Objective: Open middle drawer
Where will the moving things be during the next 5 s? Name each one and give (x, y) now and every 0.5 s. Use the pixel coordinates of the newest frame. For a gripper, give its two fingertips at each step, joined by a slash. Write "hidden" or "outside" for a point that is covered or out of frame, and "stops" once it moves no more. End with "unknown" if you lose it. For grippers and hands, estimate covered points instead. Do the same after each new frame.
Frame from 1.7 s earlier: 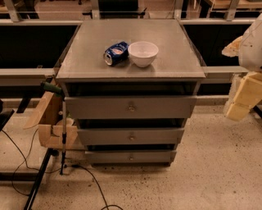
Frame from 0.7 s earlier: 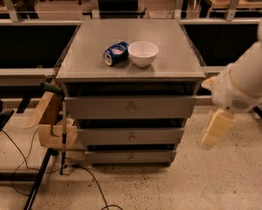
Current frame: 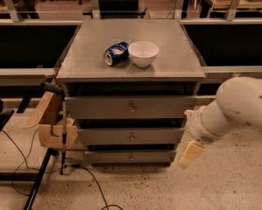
robot gripper: (185, 112)/(181, 166) (182, 111)/(169, 159) (180, 110)/(165, 157) (175, 109)/(163, 155) (161, 111)/(156, 155) (154, 114)/(153, 156) (149, 115)/(149, 156) (146, 117)/(146, 156) (146, 119)/(146, 157) (146, 120)/(145, 156) (147, 121)/(143, 156)

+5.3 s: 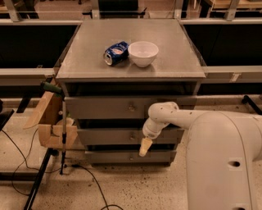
gray drawer with round knob: (131, 132) (131, 132) (131, 134) (131, 136) (131, 137) (131, 138) (131, 139) (131, 139) (131, 141) (131, 143) (131, 145)
robot gripper: (146, 121)/(142, 155) (144, 124)/(139, 153) (143, 130)/(140, 147) (143, 135)/(141, 143) (144, 136)/(142, 146) (144, 138)/(142, 147) (144, 134)/(141, 154) (145, 134)/(142, 165) (145, 138)/(143, 167) (145, 144)/(143, 163) (145, 149)/(144, 160)

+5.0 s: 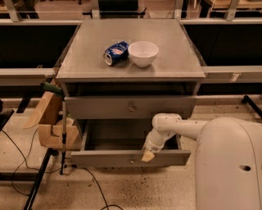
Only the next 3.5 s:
robot gripper: (145, 149)/(144, 160) (145, 147)/(144, 165) (145, 143)/(145, 174) (145, 144)/(146, 178) (145, 149)/(144, 170) (145, 153)/(144, 168) (146, 155)/(145, 167) (146, 156)/(145, 168)

